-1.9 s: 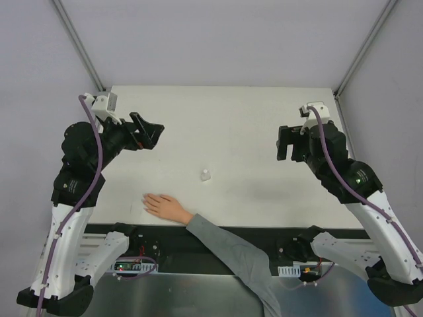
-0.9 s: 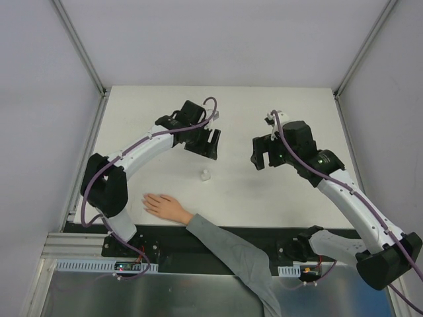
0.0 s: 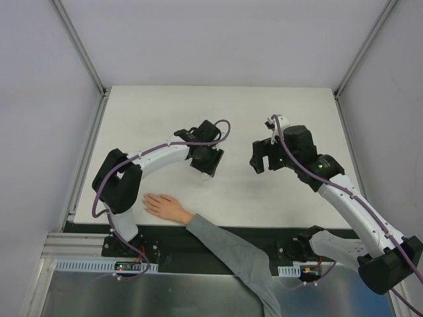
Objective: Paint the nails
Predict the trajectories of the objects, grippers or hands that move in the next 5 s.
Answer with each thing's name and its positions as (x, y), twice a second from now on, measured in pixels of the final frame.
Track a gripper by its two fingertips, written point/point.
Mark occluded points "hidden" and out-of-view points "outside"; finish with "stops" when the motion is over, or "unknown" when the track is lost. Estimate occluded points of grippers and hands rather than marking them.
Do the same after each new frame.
clear nail polish bottle: (206, 176) (206, 176) (214, 172) (219, 171) (219, 174) (219, 168) (219, 161) (218, 155) (216, 148) (214, 142) (222, 148)
white cap with brush: (206, 172) (206, 172) (210, 167) (212, 166) (213, 169) (214, 162) (214, 155) (214, 148) hidden hidden (219, 140)
robot's left gripper: (205, 172)/(214, 176) (207, 173)/(209, 174) (211, 169)/(213, 170) (215, 167)/(216, 168) (215, 169)/(217, 170) (213, 165)/(220, 169) (210, 141)/(216, 157) (217, 135)/(220, 144) (218, 131)/(219, 132) (209, 125)/(215, 126) (215, 130)/(224, 145)
robot's right gripper: (251, 162)/(273, 154) (250, 164)/(271, 156) (229, 184)/(240, 169) (220, 187)/(223, 170) (213, 187)/(214, 174) (212, 180)/(213, 176) (210, 170)/(211, 166) (211, 161)/(211, 157) (206, 148)/(208, 143) (207, 139)/(212, 134) (215, 153)/(216, 147)

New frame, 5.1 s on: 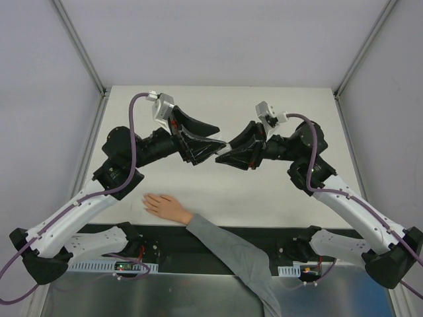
clear nail polish bottle: (224, 149) (224, 136) (227, 137) (225, 144) (228, 140) (234, 139) (232, 140) (229, 139) (230, 135) (227, 142) (225, 141)
white cap with brush: (219, 140) (221, 127) hidden (221, 136) (223, 130) (227, 128) (226, 130) (225, 130) hidden (223, 134) (222, 134)
robot's left gripper: (220, 129)/(225, 142) (227, 127)/(228, 128) (219, 121)/(231, 125) (222, 125)/(228, 134) (228, 130)/(228, 131) (228, 122)/(238, 127) (223, 125)/(230, 135) (230, 127)/(230, 128) (227, 120)/(236, 124) (223, 125)/(229, 133) (225, 126)/(226, 127)
robot's right gripper: (216, 157)/(215, 151) (212, 142)/(214, 137) (221, 136)/(226, 132) (217, 153)/(218, 148) (215, 145)/(217, 140) (224, 135)/(229, 131) (222, 147)/(223, 142) (217, 144)/(219, 139) (226, 135)/(232, 131) (218, 151)/(219, 146) (210, 143)/(214, 139)

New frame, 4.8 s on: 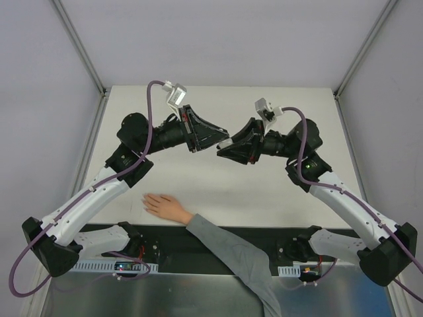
robot's left gripper: (228, 132)/(229, 134) (228, 121)/(230, 122) (216, 125)/(228, 131) (221, 128)/(223, 129) (218, 125)/(230, 127) (218, 127)/(225, 133) (219, 127)/(221, 127) (212, 124)/(224, 126) (223, 125)/(223, 126) (216, 126)/(226, 127) (217, 129)/(222, 131)
robot's right gripper: (217, 151)/(218, 146) (221, 135)/(227, 131) (216, 148)/(218, 142) (210, 145)/(213, 140) (219, 140)/(224, 135) (213, 149)/(214, 144) (212, 139)/(218, 135) (220, 142)/(223, 137) (213, 150)/(215, 145) (217, 147)/(221, 142) (217, 151)/(220, 146)

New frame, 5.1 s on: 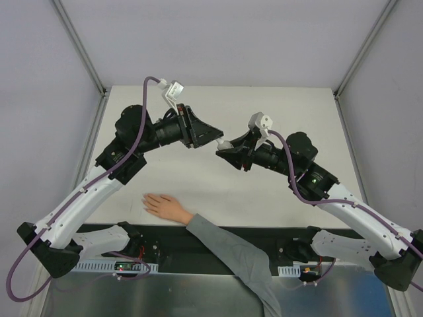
clear nail polish bottle: (225, 147) (223, 147) (219, 146) (224, 140) (227, 136) (220, 147) (232, 145) (247, 143) (246, 152) (240, 155) (238, 155)
white cap with brush: (219, 139) (217, 140) (212, 138) (217, 133) (220, 127) (220, 125) (210, 123) (186, 126) hidden hidden hidden
robot's left gripper: (219, 130)/(223, 132) (219, 133)/(221, 133) (211, 133)/(213, 132) (203, 129)/(213, 130) (221, 125)/(222, 126) (223, 115)/(224, 115) (221, 118)/(222, 118) (178, 124)/(180, 123) (148, 165)/(150, 164) (136, 181)/(137, 180) (135, 187)/(136, 186)
robot's right gripper: (217, 151)/(220, 146) (215, 149)/(219, 144) (213, 146)/(219, 141) (221, 141)/(223, 137) (219, 142)/(219, 138) (213, 146)/(218, 141) (228, 141)/(233, 136) (238, 145)/(242, 141) (237, 155)/(241, 150) (232, 159)/(236, 154) (232, 159)/(235, 155)

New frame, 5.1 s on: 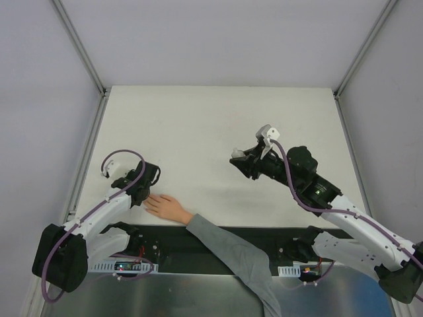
clear nail polish bottle: (238, 155) (237, 157) (237, 157) (237, 157) (237, 157) (237, 157) (238, 157) (239, 158) (239, 161) stops
robot's right gripper: (231, 159)/(234, 155) (231, 161)/(234, 157) (231, 162)/(234, 158) (231, 161)/(234, 157) (231, 162)/(234, 158) (231, 162)/(234, 158) (231, 161)/(235, 157) (232, 163)/(235, 159) (231, 167)/(235, 163) stops

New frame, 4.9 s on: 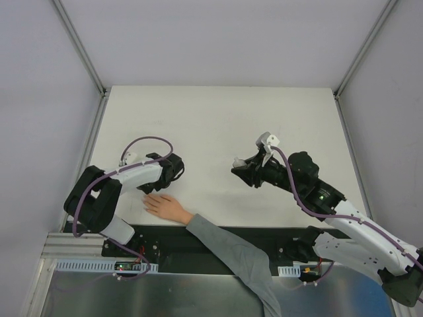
clear nail polish bottle: (239, 164) (241, 163) (242, 164) (243, 165) (245, 167) (239, 168) (228, 164) (218, 160) stops
robot's left gripper: (136, 186)/(137, 184) (135, 188)/(136, 187) (135, 187)/(136, 186) (137, 185)/(138, 184) (135, 185)/(136, 184) (152, 151)/(153, 150) (206, 141)/(208, 142) (213, 138)/(215, 139) stops
robot's right gripper: (232, 169)/(236, 165) (234, 168)/(237, 164) (235, 171)/(238, 166) (236, 170)/(239, 166) (239, 173)/(242, 168) (229, 177)/(231, 172) (207, 178)/(208, 174) (211, 167)/(213, 163) stops

